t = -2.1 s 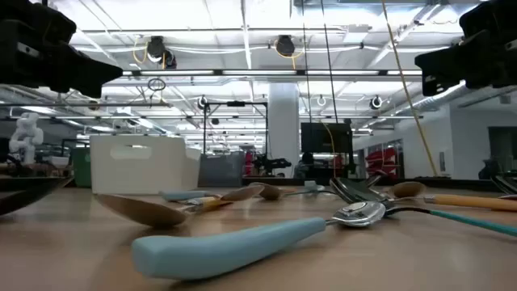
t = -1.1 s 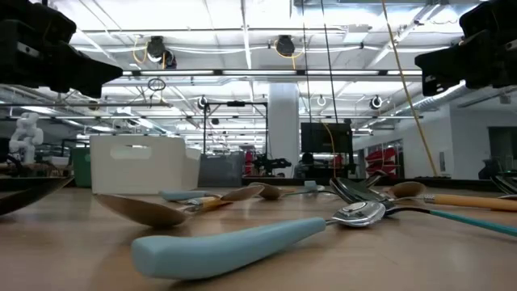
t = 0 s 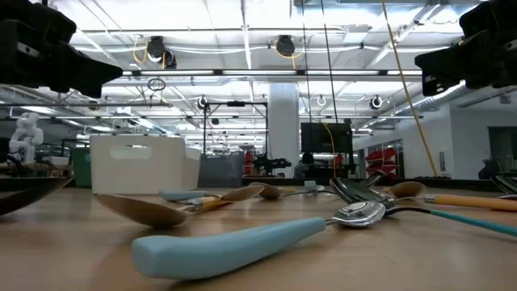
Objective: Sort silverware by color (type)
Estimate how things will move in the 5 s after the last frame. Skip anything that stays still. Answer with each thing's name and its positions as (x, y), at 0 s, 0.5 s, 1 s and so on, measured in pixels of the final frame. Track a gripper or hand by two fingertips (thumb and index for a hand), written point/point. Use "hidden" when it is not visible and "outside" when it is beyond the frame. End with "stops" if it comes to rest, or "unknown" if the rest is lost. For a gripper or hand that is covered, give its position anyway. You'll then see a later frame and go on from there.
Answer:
robot's left gripper: (121, 76)/(121, 76) (121, 76)/(121, 76) (121, 76)/(121, 76) (121, 76)/(121, 76) (121, 76)/(121, 76) (121, 76)/(121, 76) (122, 70)/(122, 70) (122, 69)/(122, 69) (122, 64)/(122, 64) (131, 39)/(131, 39) outside
robot's right gripper: (420, 75)/(420, 75) (420, 75)/(420, 75) (420, 74)/(420, 74) (421, 47)/(421, 47) (410, 1)/(410, 1) outside (367, 16)/(367, 16) (354, 65)/(354, 65) (351, 115)/(350, 116) (336, 120)/(336, 120) (376, 133)/(375, 134)

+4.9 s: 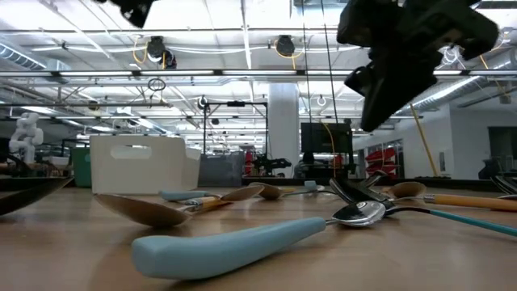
spoon with orange handle: (402, 192) (402, 192) (402, 192) (402, 192) (402, 192) (402, 192) (402, 192) (403, 191) (404, 191) (406, 191) (412, 167)
robot's left gripper: outside (217, 42)/(217, 42) (215, 50)/(215, 50) (215, 49)/(215, 49) (213, 47)/(213, 47) (206, 39)/(206, 39) stops
robot's right gripper: (368, 131)/(367, 131) (404, 145)/(403, 145) (415, 157)/(413, 156) (395, 160)/(392, 159) (400, 162)/(384, 159) (408, 177)/(389, 174) (406, 183)/(386, 179) (407, 193)/(387, 190) (407, 201)/(399, 200) (408, 199)/(404, 198) (424, 179)/(419, 178)

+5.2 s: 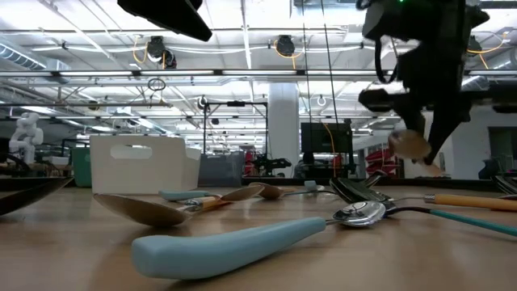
spoon with orange handle: (415, 151) (381, 95) (343, 82) (328, 74) (310, 53) (293, 25) (287, 17) (287, 18) (281, 42) (276, 62) (271, 55)
robot's left gripper: (210, 39)/(210, 39) (216, 33)/(216, 33) (233, 25)/(233, 22) (245, 52)/(249, 45) (244, 59)/(250, 49) (257, 39)/(264, 25) (259, 47)/(266, 35) (268, 72)/(276, 63) (209, 94)/(213, 92) (181, 83)/(184, 89) (165, 63)/(169, 61)
robot's right gripper: (426, 163)/(420, 162) (382, 103)/(378, 104) (340, 83)/(338, 84) (310, 81)/(310, 81) (308, 46)/(307, 48) (283, 13)/(282, 15) (280, 7)/(279, 9) (280, 9)/(280, 11) (273, 40)/(273, 41) (270, 63)/(270, 63) (268, 63)/(269, 63)

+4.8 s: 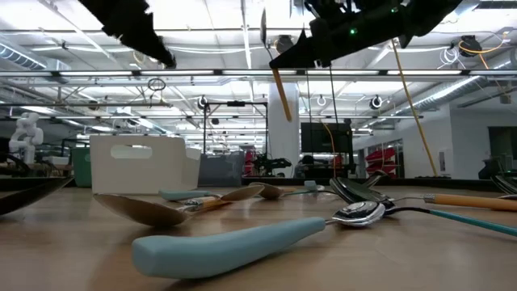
spoon with orange handle: (274, 66) (266, 39) (257, 32) (229, 63) (225, 101) (223, 119) (222, 133) (224, 137) (225, 141) (226, 152) (226, 175)
human hand: outside outside outside outside outside outside outside outside outside (287, 36)/(230, 50) (313, 40)/(259, 45)
robot's left gripper: (170, 60)/(173, 62) (165, 62)/(167, 57) (164, 61)/(166, 56) (165, 55)/(167, 50) (161, 47)/(162, 43) (156, 56)/(157, 51) stops
robot's right gripper: (269, 64)/(270, 64) (261, 34)/(262, 35) (252, 28)/(253, 29) (224, 59)/(225, 59) (220, 95)/(221, 95) (217, 121)/(218, 122) (222, 133)/(223, 134) (222, 138)/(224, 139) (222, 142)/(224, 142) (225, 153)/(227, 153) (227, 156)/(231, 157)

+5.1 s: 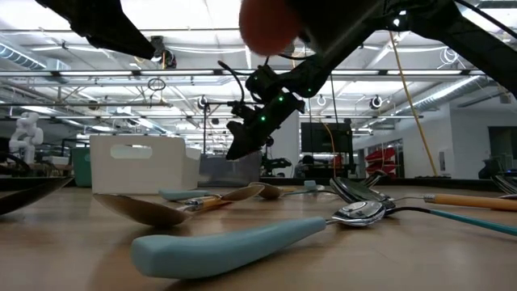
robot's left gripper: (155, 57)/(156, 53) (155, 57)/(156, 53) (154, 57)/(156, 52) (155, 61)/(156, 56) (162, 73)/(163, 70) (166, 68)/(168, 64) (171, 66)/(172, 60) (177, 69)/(176, 64) (187, 79)/(180, 72) (200, 120)/(184, 123) (207, 164)/(188, 168)
robot's right gripper: (227, 156)/(232, 156) (223, 113)/(228, 114) (263, 94)/(262, 97) (307, 110)/(300, 115) (342, 128)/(334, 129) (351, 146)/(342, 145) (331, 124)/(321, 125) (340, 132)/(329, 132) (336, 129)/(325, 129) (336, 128)/(324, 128) (369, 148)/(353, 147)

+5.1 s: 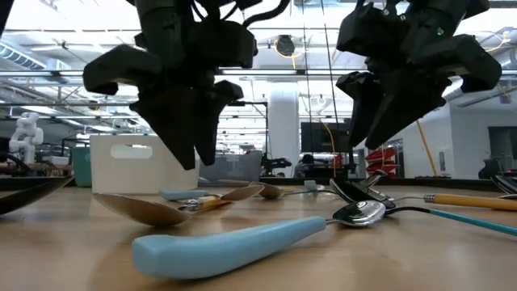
spoon with light blue handle: (212, 195) (212, 195) (212, 195) (210, 194) (209, 194) (208, 173) (206, 121) (204, 64) (185, 9) (160, 22) (153, 45)
robot's left gripper: (209, 166)/(191, 169) (207, 189)/(188, 195) (205, 200)/(188, 207) (194, 213)/(190, 215) (193, 209)/(189, 211) (195, 188)/(192, 189) (189, 161)/(187, 162) (206, 64)/(205, 64) (195, 5)/(195, 4) (163, 26)/(164, 26) (161, 75)/(163, 75)
robot's right gripper: (369, 148)/(353, 147) (384, 150)/(365, 148) (384, 150)/(366, 148) (382, 149)/(364, 147) (382, 149)/(363, 147) (387, 152)/(368, 150) (390, 154)/(371, 152) (385, 154)/(368, 151) (380, 152)/(364, 148) (386, 151)/(368, 147) (382, 148)/(364, 145)

